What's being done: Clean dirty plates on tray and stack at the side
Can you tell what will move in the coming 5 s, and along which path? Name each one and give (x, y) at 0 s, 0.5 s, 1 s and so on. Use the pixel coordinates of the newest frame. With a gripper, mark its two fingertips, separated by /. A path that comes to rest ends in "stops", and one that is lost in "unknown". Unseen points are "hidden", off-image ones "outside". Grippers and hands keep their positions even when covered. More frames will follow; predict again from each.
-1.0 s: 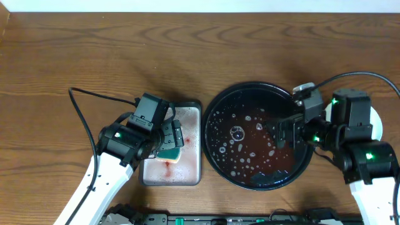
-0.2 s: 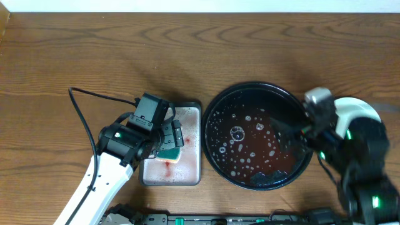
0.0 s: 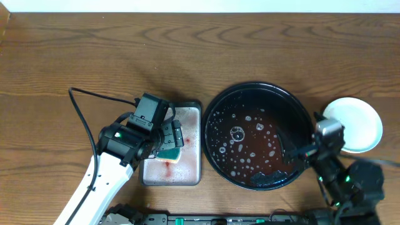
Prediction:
robot's left gripper: (151, 137)/(179, 133) (151, 137)/(179, 133) (151, 137)/(179, 133) (151, 137)/(179, 133) (123, 115)/(152, 110) (96, 122)/(126, 118) (103, 125)/(131, 121) (107, 130)/(133, 125) stops
robot's right gripper: (279, 129)/(314, 115) (285, 130)/(321, 121) (283, 132)/(317, 124) stops

